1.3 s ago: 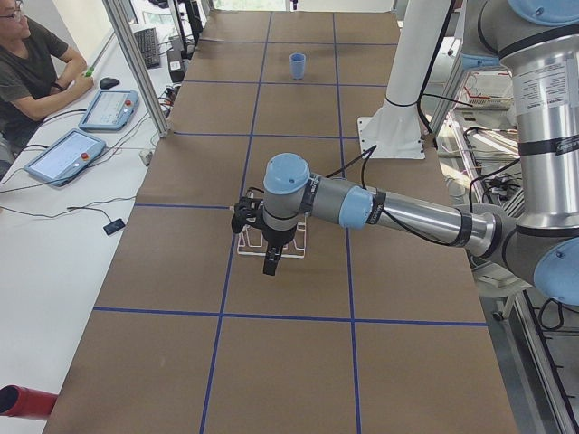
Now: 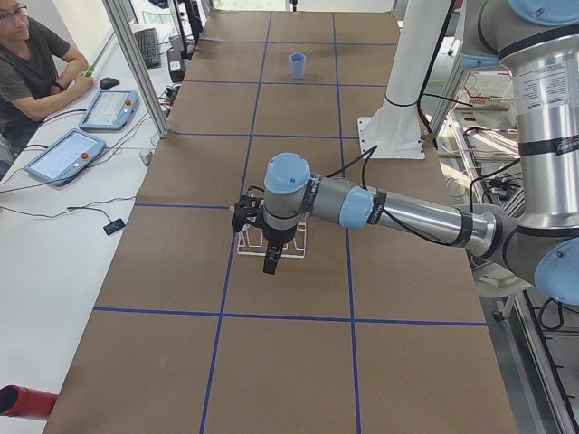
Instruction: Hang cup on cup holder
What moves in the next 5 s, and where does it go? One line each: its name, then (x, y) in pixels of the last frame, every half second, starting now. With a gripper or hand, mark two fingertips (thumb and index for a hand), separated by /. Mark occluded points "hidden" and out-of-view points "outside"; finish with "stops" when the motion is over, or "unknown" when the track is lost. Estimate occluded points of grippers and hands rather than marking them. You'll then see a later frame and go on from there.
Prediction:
light blue cup: (298, 66) (298, 66) (298, 66) (298, 66) (298, 66) (298, 66) (298, 66) (295, 62) (293, 57) (288, 53) (280, 50)
small green tool: (89, 72) (85, 71) (82, 69) (79, 68) (77, 70) (75, 72) (74, 75) stops
human hand on the left: (57, 87)/(52, 92) (64, 79)/(63, 84) (71, 71)/(73, 76) (77, 64)/(84, 68) (78, 64)/(84, 68) (77, 64)/(84, 69) (77, 64)/(83, 70) (77, 64)/(82, 70) (76, 64)/(81, 70) (74, 66)/(76, 73) (68, 74)/(67, 80)
human hand on the right: (84, 73)/(90, 76) (81, 72)/(88, 75) (78, 71)/(86, 74) stops
robot's left gripper: (270, 271)/(279, 242) (270, 271)/(278, 242) (270, 271)/(278, 242) (270, 271)/(278, 243) (269, 271)/(278, 242) (267, 270)/(276, 241) (265, 269)/(274, 240) (263, 267)/(273, 239) (260, 265)/(272, 238) (260, 263)/(270, 236) (247, 242)/(260, 216)
robot's right gripper: (293, 11)/(290, 4) (290, 26)/(288, 19) (293, 38)/(292, 32) (298, 46)/(296, 39) (299, 54)/(297, 46) (299, 57)/(297, 48) (298, 58)/(297, 50) (300, 58)/(300, 57) (298, 51)/(297, 50) (287, 46)/(287, 45) (279, 45)/(280, 45)

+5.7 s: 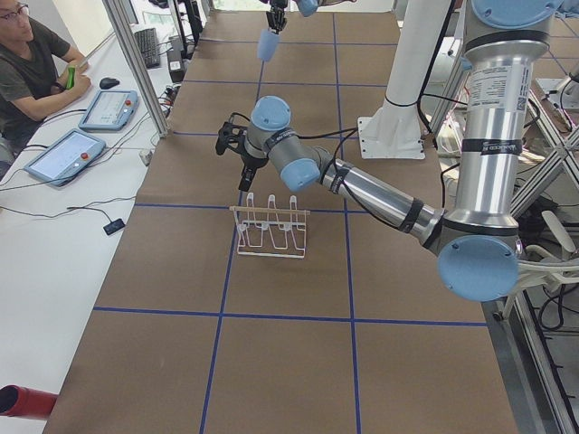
light blue cup: (268, 45) (275, 46) (282, 46) (289, 47) (294, 42) (299, 36) (304, 31) (308, 29) stops
robot's left gripper: (243, 186)/(251, 161) (257, 148)/(258, 122) (268, 121)/(266, 95) (278, 106)/(274, 80) (281, 91)/(275, 66) (293, 71)/(283, 47) (301, 58)/(292, 34) (307, 56)/(298, 32) (313, 53)/(304, 29) stops
robot's right gripper: (273, 40)/(274, 40) (277, 42)/(277, 42) (284, 47)/(284, 47) (293, 46)/(294, 47) (305, 45)/(305, 46) (306, 41)/(306, 42) (307, 38)/(308, 39) (313, 38)/(313, 39) stops

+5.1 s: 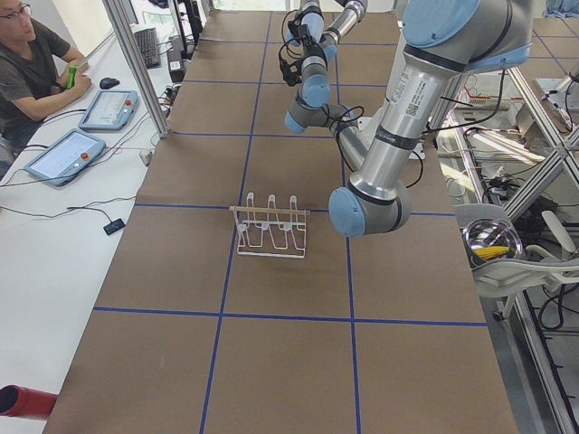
light blue cup: (312, 27) (312, 27) (312, 28) (300, 35) (270, 70) (249, 104) (229, 138) (234, 158) (242, 173) (243, 178) (244, 183)
robot's left gripper: (314, 51)/(305, 27) (315, 48)/(307, 29) (315, 48)/(309, 30) (303, 53)/(298, 35) (274, 84)/(272, 64) (241, 118)/(241, 98) (227, 144)/(228, 124) (236, 161)/(240, 144) (238, 174)/(243, 159) (236, 180)/(240, 165) (240, 184)/(244, 170)
robot's right gripper: (316, 35)/(316, 36) (316, 35)/(317, 36) (306, 25)/(313, 41) (294, 17)/(301, 40) (284, 36)/(283, 52) (271, 45)/(268, 53) (261, 43)/(258, 43) (258, 32)/(254, 28) (264, 26)/(261, 20) (272, 20)/(268, 12) (273, 19)/(269, 12)

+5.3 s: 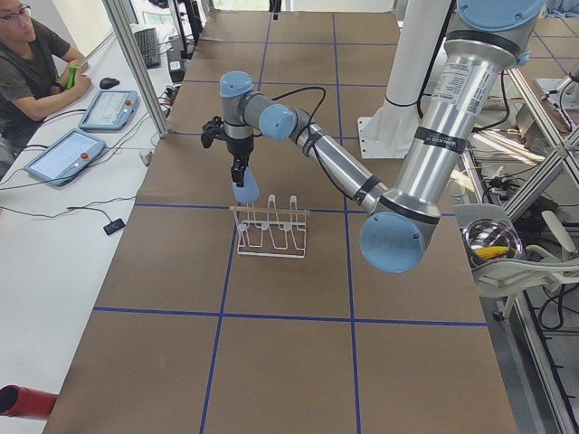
light blue cup: (245, 186) (248, 190) (251, 194) (251, 200) (251, 205) hidden hidden hidden hidden hidden hidden
robot's left gripper: (241, 186)/(245, 172) (244, 188)/(249, 174) (248, 196)/(252, 182) (250, 200)/(255, 186) (252, 202)/(256, 187) (250, 197)/(256, 178) (235, 199)/(247, 179) (230, 245)/(244, 220) (245, 274)/(255, 245) (255, 276)/(262, 246) (261, 271)/(268, 240)
robot's right gripper: (274, 19)/(270, 12) (274, 20)/(270, 12) (274, 19)/(270, 12) (274, 19)/(270, 12) (274, 19)/(270, 12) (274, 18)/(270, 11) (273, 9)/(270, 2) (275, 3)/outside stops

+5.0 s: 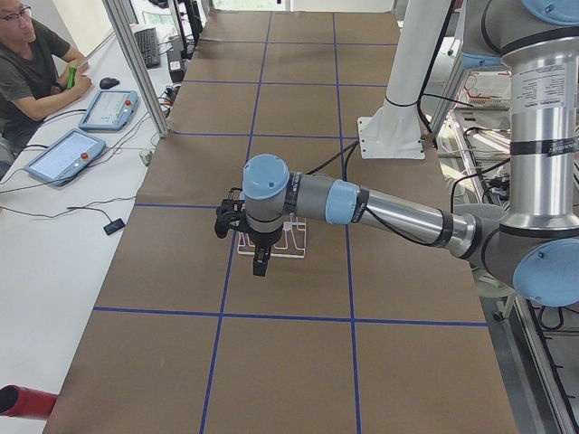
robot's left gripper: (261, 271)/(268, 240) (259, 271)/(267, 241) (259, 277)/(266, 247) (261, 280)/(267, 250) (261, 276)/(268, 247) (262, 280)/(269, 250) (259, 288)/(265, 258) (257, 286)/(264, 256) (256, 283)/(263, 253) (255, 278)/(263, 248) (256, 278)/(263, 249)

